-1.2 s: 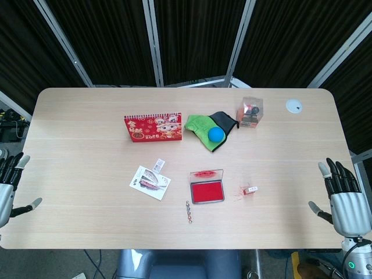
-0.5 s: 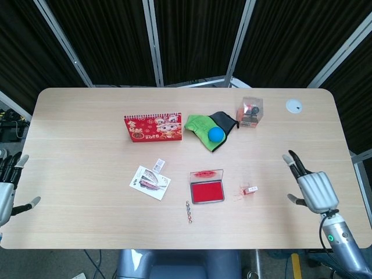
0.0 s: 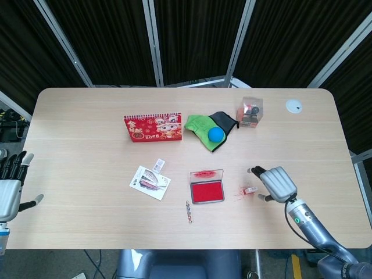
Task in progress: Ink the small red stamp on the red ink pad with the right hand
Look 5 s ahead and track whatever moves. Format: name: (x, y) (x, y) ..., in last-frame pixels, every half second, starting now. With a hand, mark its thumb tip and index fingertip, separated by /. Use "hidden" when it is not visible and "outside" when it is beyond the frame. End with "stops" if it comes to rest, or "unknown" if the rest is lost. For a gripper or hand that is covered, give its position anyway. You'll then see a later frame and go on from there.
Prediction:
small red and white stamp: (250, 191) (250, 191) (250, 191) (251, 189) (237, 189) (216, 193) (208, 193) (209, 193) (212, 191) (216, 188) (241, 183)
right robot hand: (259, 196)/(248, 171) (254, 196)/(246, 176) (252, 195)/(244, 181) (251, 193)/(246, 183) (238, 192)/(232, 183) (217, 197)/(207, 187) (208, 197)/(199, 187) (209, 196)/(200, 186) (212, 195)/(203, 184) (215, 191)/(207, 180) (241, 186)/(234, 176)

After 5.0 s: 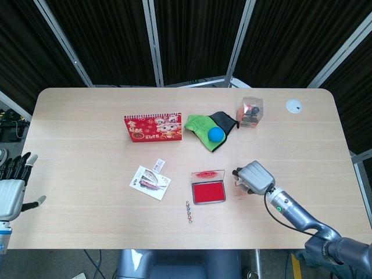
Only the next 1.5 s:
right robot hand: (241, 186)/(234, 176) (245, 187)/(240, 177) (246, 188)/(239, 177) (249, 193)/(237, 176)

